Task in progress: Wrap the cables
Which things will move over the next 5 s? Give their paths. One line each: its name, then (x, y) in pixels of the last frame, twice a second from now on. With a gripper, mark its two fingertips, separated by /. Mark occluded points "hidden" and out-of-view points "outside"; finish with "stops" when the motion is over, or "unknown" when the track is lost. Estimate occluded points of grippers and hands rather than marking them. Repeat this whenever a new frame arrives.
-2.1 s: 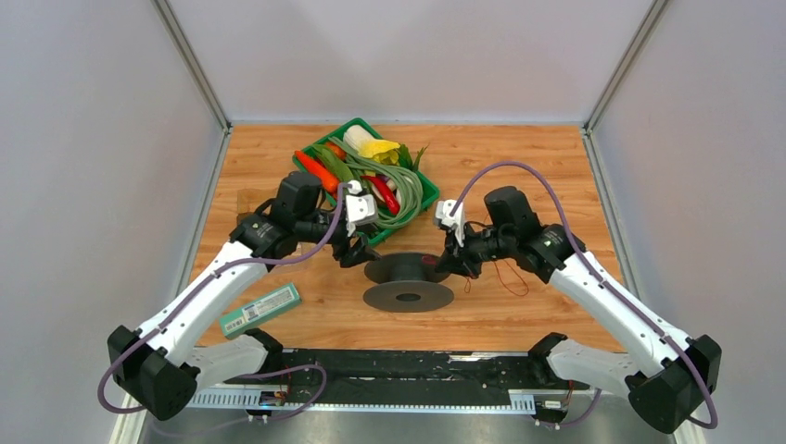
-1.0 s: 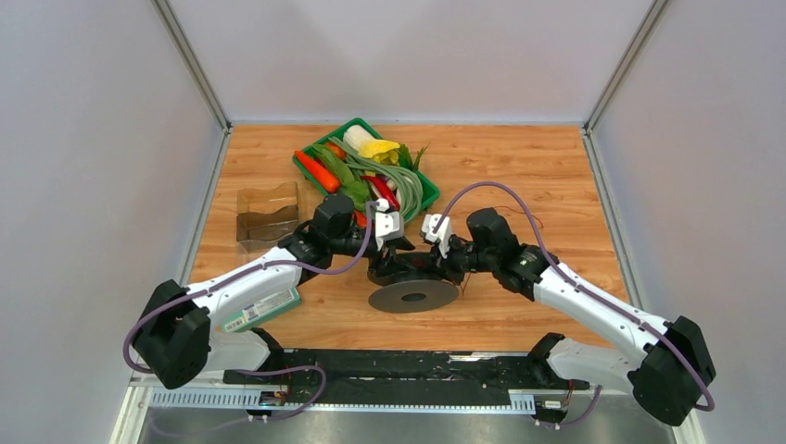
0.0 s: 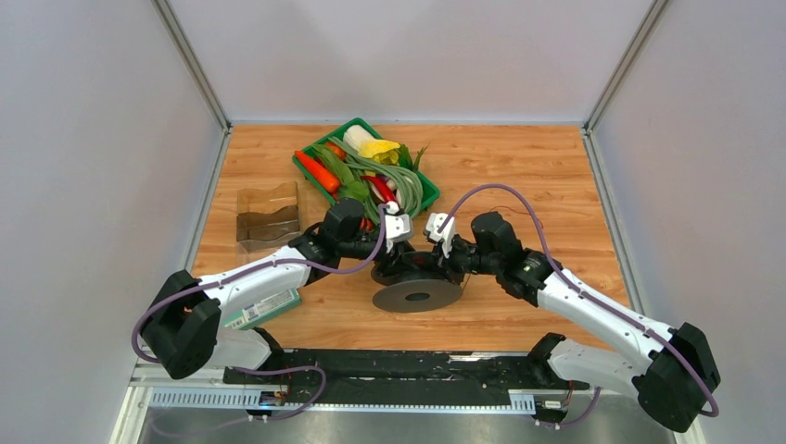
dark grey spool: (418, 282) (416, 282) (416, 282) (401, 285) (399, 284) (395, 279) (391, 273) (391, 264) (390, 257) (389, 254) (387, 250)
thin red cable: (489, 243) (488, 245) (488, 245) (491, 240) (494, 238) (493, 244) (490, 251) (486, 257) (476, 257) stops
robot's left gripper: (418, 257)/(420, 269) (420, 258)/(421, 265) (421, 261)/(421, 261) (409, 265)/(409, 265) (406, 266)/(406, 266) (395, 256)/(395, 256) (393, 253)/(393, 253) (392, 244)/(392, 244) (388, 233)/(388, 233) (386, 232)/(386, 232) (384, 228)/(384, 228)
robot's right gripper: (423, 268)/(423, 267) (423, 267)/(423, 267) (424, 268)/(426, 263) (440, 289)/(448, 268) (443, 293)/(449, 277) (448, 277)/(448, 277) (438, 281)/(446, 255) (427, 282)/(429, 260) (417, 269)/(420, 247) (439, 261)/(444, 235) (460, 257)/(460, 256)

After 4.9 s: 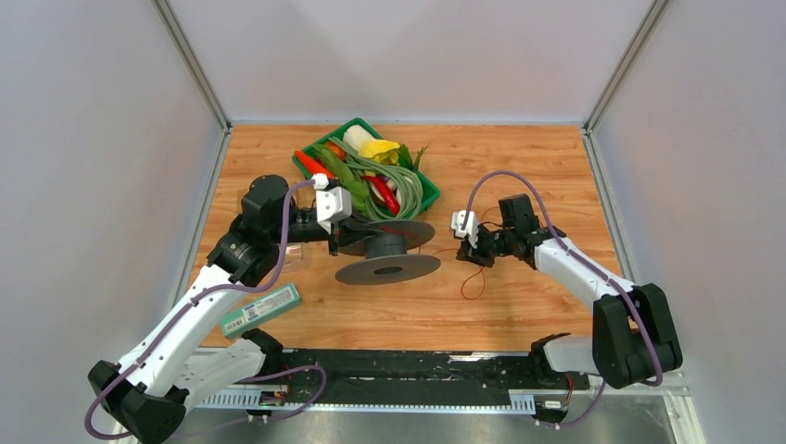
dark grey spool: (387, 251) (384, 244) (382, 237) (389, 202) (357, 171) (364, 196) (372, 213) (370, 218) (370, 200) (368, 159) (359, 163)
thin red cable: (472, 255) (480, 254) (481, 253) (478, 234) (449, 232) (435, 237) (426, 238) (431, 222) (441, 211) (432, 218) (396, 232)
robot's left gripper: (385, 229)/(385, 229) (380, 221)/(380, 221) (377, 215)/(377, 215) (376, 169)/(376, 169) (332, 152)/(332, 152) (341, 172)/(341, 172) (362, 184)/(362, 184) (358, 190)/(358, 190) (361, 173)/(361, 173) (337, 124)/(337, 124) (330, 145)/(330, 145)
robot's right gripper: (457, 257)/(458, 254) (473, 259)/(473, 259) (480, 259)/(480, 259) (473, 235)/(474, 235) (431, 239)/(431, 238) (408, 212)/(408, 211) (394, 182)/(394, 180) (403, 158)/(404, 156) (426, 173)/(427, 171) (422, 207)/(423, 206) (390, 222)/(390, 221)

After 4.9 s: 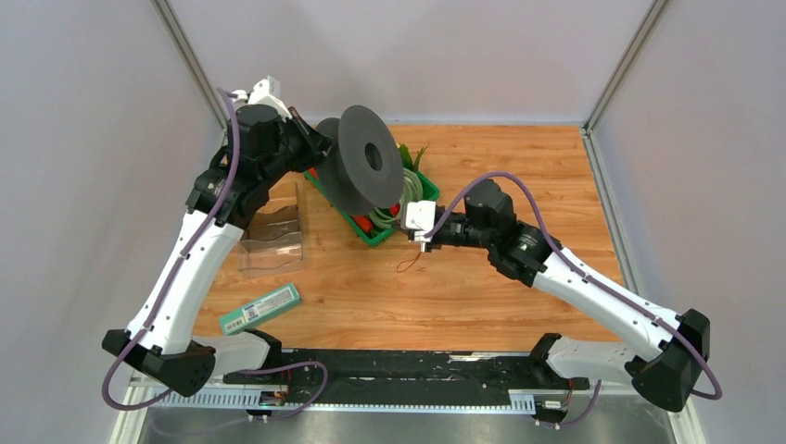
dark grey spool: (359, 161) (359, 172) (354, 181) (357, 194) (367, 197) (370, 205) (368, 193) (376, 168) (379, 140) (376, 118) (374, 91)
thin red cable: (395, 229) (400, 242) (392, 226) (383, 210) (391, 218) (395, 200) (382, 173) (375, 160) (377, 137) (375, 119) (375, 99)
robot's left gripper: (330, 139)/(330, 139) (329, 153)/(329, 153) (324, 162)/(324, 162) (334, 175)/(334, 175) (352, 174)/(352, 174) (354, 183)/(354, 183) (355, 160)/(355, 160) (356, 136)/(356, 136) (355, 108)/(355, 108) (344, 92)/(344, 92) (337, 74)/(337, 74)
robot's right gripper: (392, 225)/(392, 224) (382, 217)/(382, 216) (401, 222)/(401, 220) (386, 198)/(386, 197) (369, 157)/(369, 156) (411, 116)/(413, 113) (436, 160)/(453, 128) (436, 207)/(460, 180) (428, 223)/(446, 192) (423, 221)/(444, 189) (392, 200)/(415, 179)

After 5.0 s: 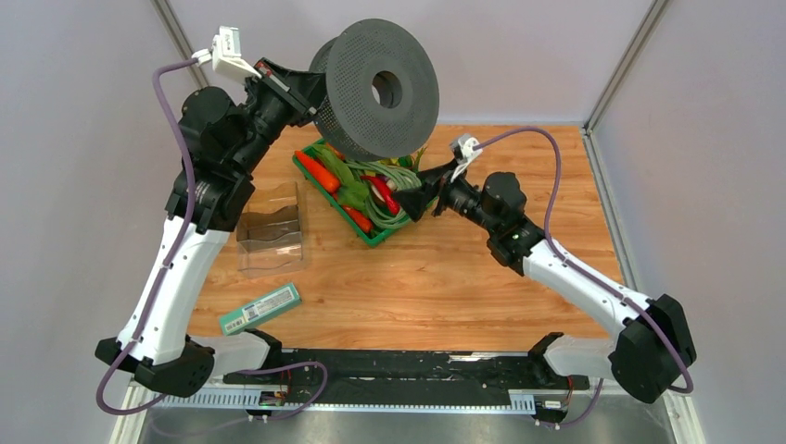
dark grey spool: (373, 90) (371, 74) (366, 70) (364, 69) (362, 72) (354, 83) (342, 128) (339, 148) (344, 168) (356, 190) (363, 211)
thin red cable: (375, 98) (379, 94) (376, 91) (375, 90) (374, 93) (367, 104) (368, 174) (366, 199) (365, 207) (366, 204) (367, 190)
robot's left gripper: (336, 72)/(336, 72) (332, 61)/(332, 61) (326, 60)/(326, 60) (322, 62)/(322, 62) (323, 63)/(323, 63) (317, 72)/(317, 72) (314, 110)/(314, 110) (317, 133)/(317, 133) (318, 135)/(318, 135) (339, 159)/(339, 159) (359, 184)/(359, 184)
robot's right gripper: (392, 193)/(417, 174) (388, 164)/(413, 166) (385, 150)/(404, 158) (389, 160)/(395, 164) (388, 164)/(392, 167) (390, 184)/(390, 185) (411, 243)/(412, 242) (400, 276)/(400, 275) (398, 277)/(398, 276) (372, 234)/(371, 233) (371, 162)/(371, 161)

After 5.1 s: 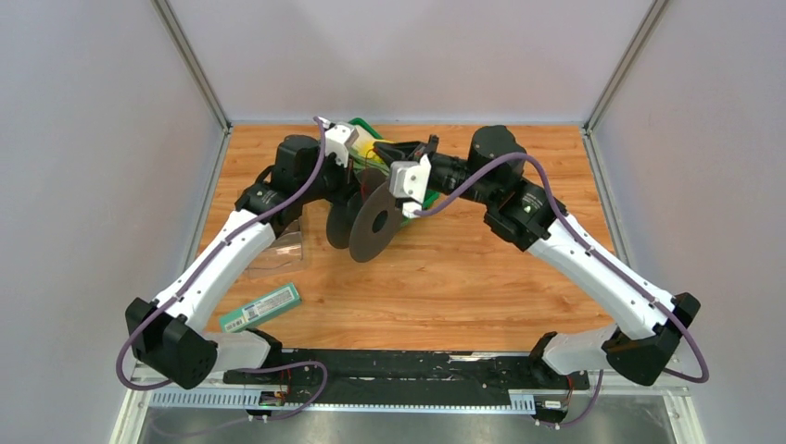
dark grey spool: (365, 216) (381, 208) (382, 160) (367, 115) (369, 121) (379, 131) (445, 147) (510, 197) (542, 227) (557, 234) (559, 228)
thin red cable: (367, 184) (385, 163) (395, 134) (379, 123) (376, 132) (380, 141) (446, 152) (510, 199) (542, 227) (557, 234) (559, 228)
robot's left gripper: (362, 186)/(362, 186) (376, 187)/(376, 187) (361, 129)/(361, 129) (331, 95)/(331, 95) (327, 133)/(327, 133) (340, 122)/(340, 122) (417, 129)/(417, 129) (487, 186)/(487, 186) (525, 221)/(525, 221) (531, 244)/(537, 241) (497, 232)/(509, 226)
robot's right gripper: (376, 146)/(376, 146) (411, 94)/(411, 94) (451, 103)/(452, 103) (429, 139)/(429, 139) (371, 171)/(371, 170) (378, 161)/(378, 161) (454, 166)/(454, 165) (520, 224)/(521, 224) (560, 263)/(560, 262) (573, 271)/(573, 270) (580, 271)/(580, 271)

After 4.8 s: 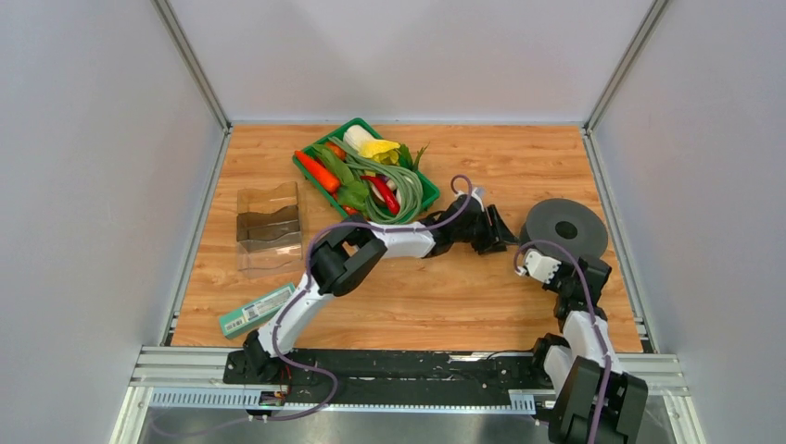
dark grey spool: (564, 233) (553, 222) (542, 203) (508, 162) (496, 147) (489, 137) stops
thin red cable: (564, 233) (553, 222) (542, 203) hidden hidden hidden hidden hidden hidden hidden hidden
robot's left gripper: (507, 247)/(518, 241) (488, 240)/(500, 235) (474, 213)/(486, 209) (449, 206)/(460, 203) (429, 205)/(440, 201) (426, 207)/(438, 204) (425, 206)/(436, 203) (418, 205)/(430, 202) (408, 204)/(421, 203) (385, 200)/(403, 200) (335, 156)/(354, 156)
robot's right gripper: (576, 269)/(576, 269) (589, 255)/(589, 255) (569, 237)/(569, 236) (539, 176)/(539, 176) (528, 179)/(528, 178) (516, 162)/(516, 162) (513, 158)/(513, 157) (513, 162)/(516, 159) (528, 176)/(539, 164) (540, 186)/(565, 162) (538, 150)/(577, 130)

